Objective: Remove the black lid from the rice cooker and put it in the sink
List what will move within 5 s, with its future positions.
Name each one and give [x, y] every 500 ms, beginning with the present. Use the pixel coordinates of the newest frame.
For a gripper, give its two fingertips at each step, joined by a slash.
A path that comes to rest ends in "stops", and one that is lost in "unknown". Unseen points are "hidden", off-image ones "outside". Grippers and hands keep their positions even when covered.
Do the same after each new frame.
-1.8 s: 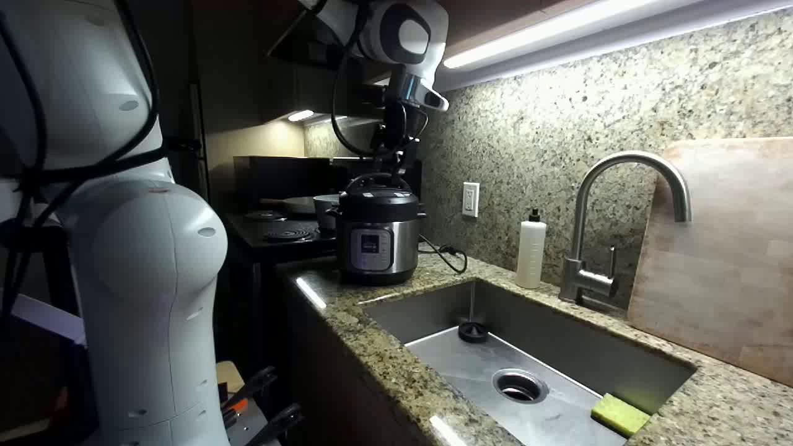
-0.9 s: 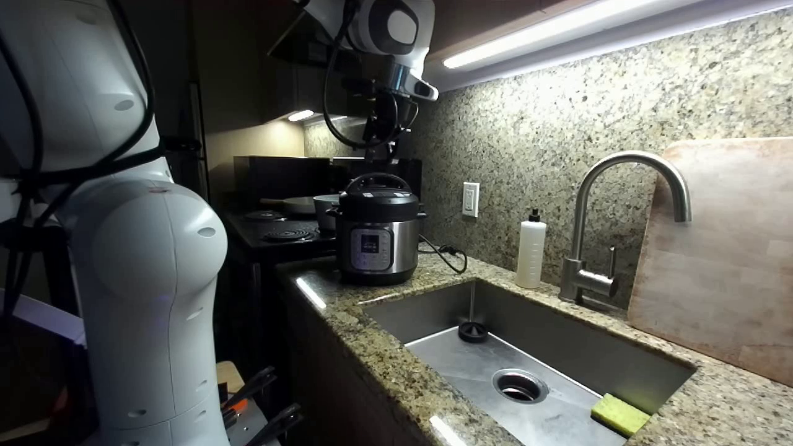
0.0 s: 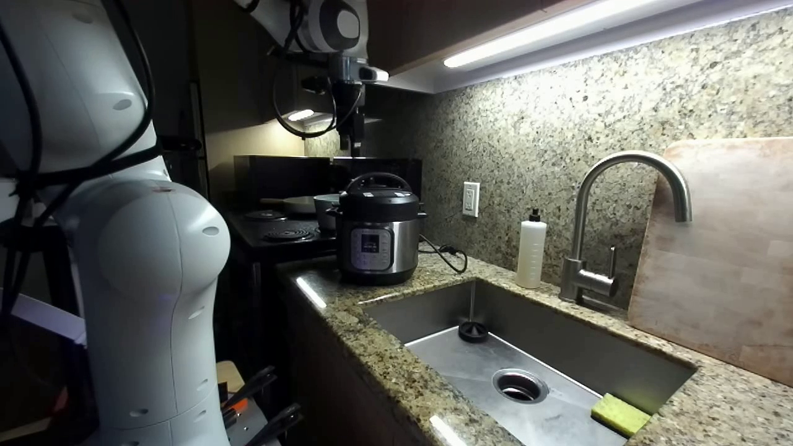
black rice cooker lid: [378, 199] [378, 199] [378, 199] [378, 199] [378, 199] [378, 199] [378, 199] [375, 197] [373, 192] [373, 184] [372, 178]
gripper: [356, 157]/[346, 151] [359, 155]/[354, 152] [361, 164]/[358, 161] [371, 172]/[369, 168] [374, 177]/[373, 174] [374, 184]/[373, 182] [369, 189]/[369, 188] [367, 189]/[367, 189] [366, 183]/[365, 183] [367, 173]/[366, 173] [366, 166]/[366, 166]

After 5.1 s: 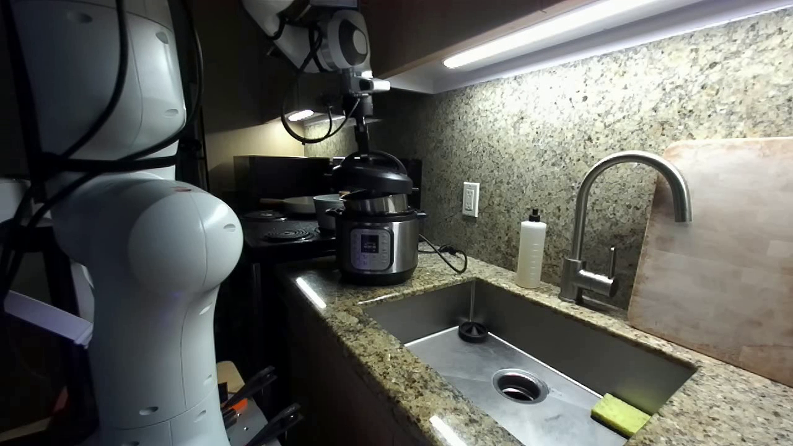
black rice cooker lid: [372, 177] [375, 179] [381, 180] [385, 172] [398, 176] [415, 186] [429, 198] [434, 207] [437, 212] [435, 221] [441, 238]
gripper: [366, 166]/[366, 165] [372, 166]/[372, 165] [380, 167]/[381, 166] [389, 158]/[390, 157] [402, 159]/[403, 158] [419, 170]/[420, 169] [437, 182]/[439, 181] [443, 191]/[444, 190] [443, 193]/[444, 193] [438, 203]/[439, 203] [444, 220]/[445, 219]

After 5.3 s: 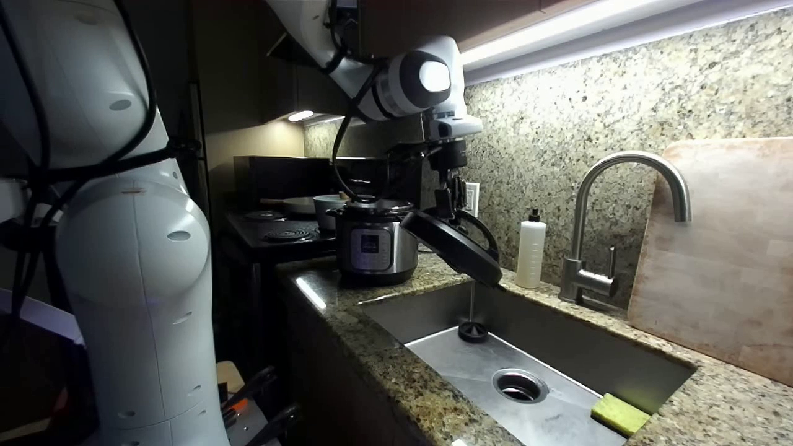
black rice cooker lid: [454, 245] [481, 271] [498, 297] [515, 324] [527, 346] [527, 356] [522, 367] [529, 381] [529, 384] stops
gripper: [456, 229]/[457, 229] [482, 251]/[482, 250] [502, 272]/[503, 270] [517, 298]/[518, 296] [532, 321]/[533, 319] [531, 331]/[532, 329] [530, 344]/[531, 342] [532, 355]/[533, 354] [531, 357]/[532, 356] stops

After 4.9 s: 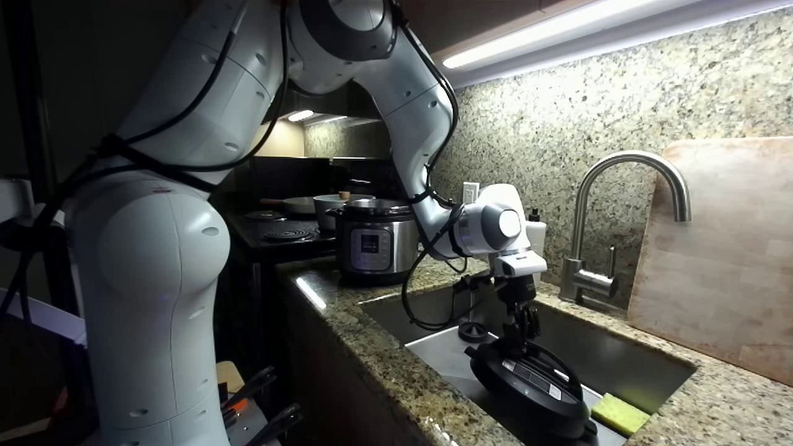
gripper: [529, 363]/[530, 361] [528, 365]/[529, 364] [520, 373]/[527, 364] [518, 363]/[529, 349] [523, 347]/[533, 332] [518, 337]/[525, 323] [513, 330]/[512, 317] [521, 332]/[504, 319] [531, 332]/[502, 319] stops

